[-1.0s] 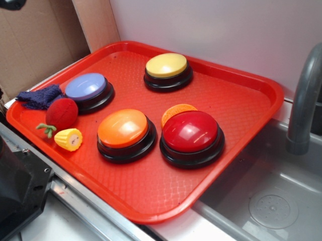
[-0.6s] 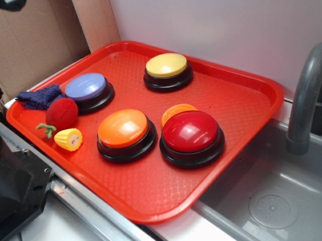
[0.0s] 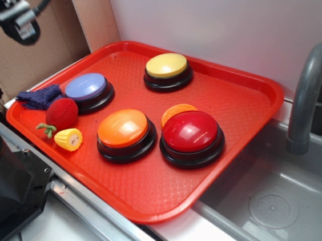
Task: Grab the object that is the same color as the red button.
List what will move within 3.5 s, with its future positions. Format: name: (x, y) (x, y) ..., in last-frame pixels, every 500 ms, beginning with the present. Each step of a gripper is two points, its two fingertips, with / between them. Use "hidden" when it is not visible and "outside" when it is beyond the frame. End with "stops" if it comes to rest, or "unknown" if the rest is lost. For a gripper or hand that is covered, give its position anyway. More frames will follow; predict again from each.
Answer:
red plush vegetable with green stem: (60, 116) (60, 116) (60, 116) (60, 116) (60, 117) (59, 115) (55, 100) (73, 71)
robot's right gripper: (11, 25)/(33, 38) (30, 50)/(54, 64) (42, 77)/(67, 89) (40, 96)/(68, 108) (46, 108)/(73, 119) (54, 116)/(73, 122) (52, 102)/(71, 106) (78, 65)/(96, 70)

